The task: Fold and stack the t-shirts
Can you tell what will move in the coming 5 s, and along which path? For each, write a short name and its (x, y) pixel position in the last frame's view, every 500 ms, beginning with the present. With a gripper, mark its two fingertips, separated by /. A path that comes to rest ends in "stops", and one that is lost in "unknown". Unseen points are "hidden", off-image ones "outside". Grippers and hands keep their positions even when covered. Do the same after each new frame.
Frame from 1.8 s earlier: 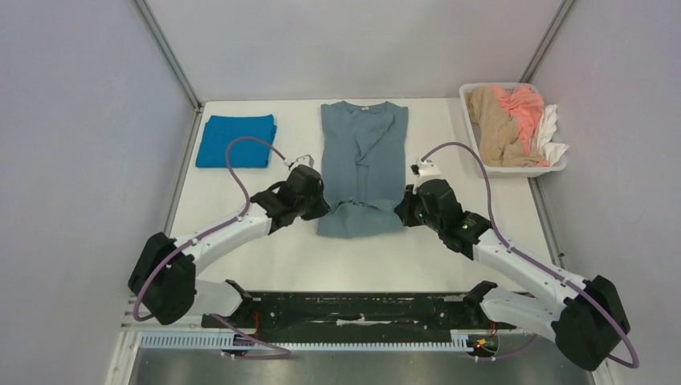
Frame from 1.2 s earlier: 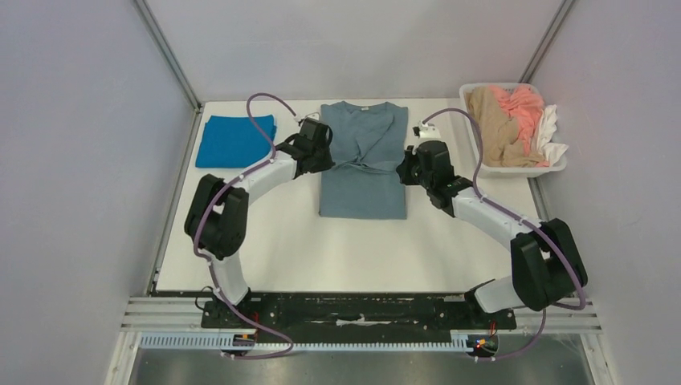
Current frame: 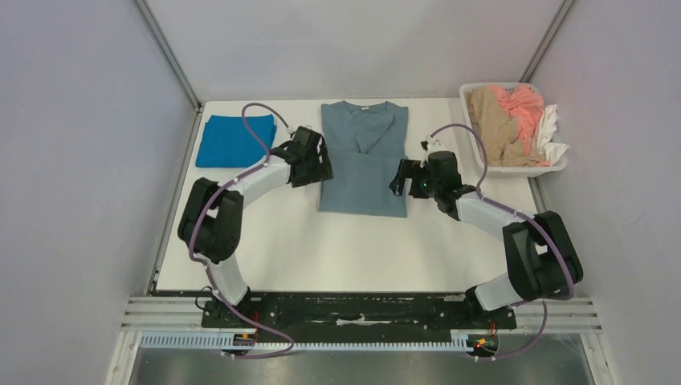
grey-blue t-shirt: (364, 158) (364, 158) (364, 159) (368, 162) (357, 197) (354, 196) (350, 178) (348, 170) stops
robot's left gripper: (308, 182)/(331, 177) (317, 211)/(329, 207) (327, 210)/(327, 210) (329, 211)/(329, 211) (328, 262)/(328, 262) (329, 253)/(329, 253) (313, 185)/(313, 185) (303, 153)/(303, 153) (305, 143)/(305, 143) (298, 139)/(317, 128) (316, 156)/(334, 146)
robot's right gripper: (391, 185)/(416, 186) (392, 211)/(414, 213) (397, 211)/(408, 213) (400, 220)/(400, 220) (405, 258)/(405, 258) (404, 249)/(405, 249) (393, 172)/(393, 171) (386, 135)/(386, 135) (383, 133)/(383, 133) (368, 120)/(389, 124) (357, 138)/(375, 140)

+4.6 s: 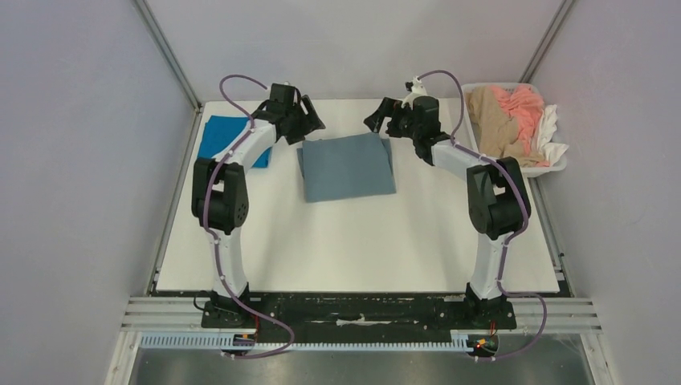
grey-blue t-shirt: (347, 168) (347, 168) (356, 216) (360, 223) (362, 225) (378, 221) (328, 184) (286, 146) (260, 119) (255, 110) (250, 107)
robot's left gripper: (306, 137)/(325, 127) (317, 158)/(335, 147) (324, 200)/(343, 193) (311, 203)/(334, 197) (306, 232)/(326, 226) (343, 218)/(343, 218) (298, 168)/(298, 168) (259, 126)/(259, 126) (247, 94)/(247, 94) (242, 87)/(242, 87) (239, 81)/(239, 81)
robot's right gripper: (366, 121)/(387, 123) (360, 154)/(378, 157) (370, 203)/(391, 204) (388, 196)/(413, 198) (412, 203)/(441, 208) (420, 208)/(449, 213) (424, 211)/(454, 216) (428, 209)/(458, 215) (432, 210)/(462, 216) (433, 213)/(464, 219) (434, 216)/(465, 222)

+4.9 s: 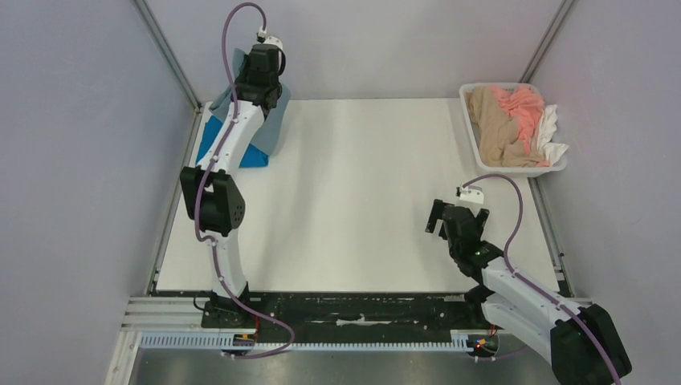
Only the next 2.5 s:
grey-blue t-shirt: (252, 105) (243, 115) (236, 125) (234, 131) stops
robot's left gripper: (239, 82)/(239, 82) (231, 94)/(231, 94) (211, 104)/(211, 104) (189, 113)/(210, 114) (227, 116)/(249, 106) (286, 208)/(310, 205)

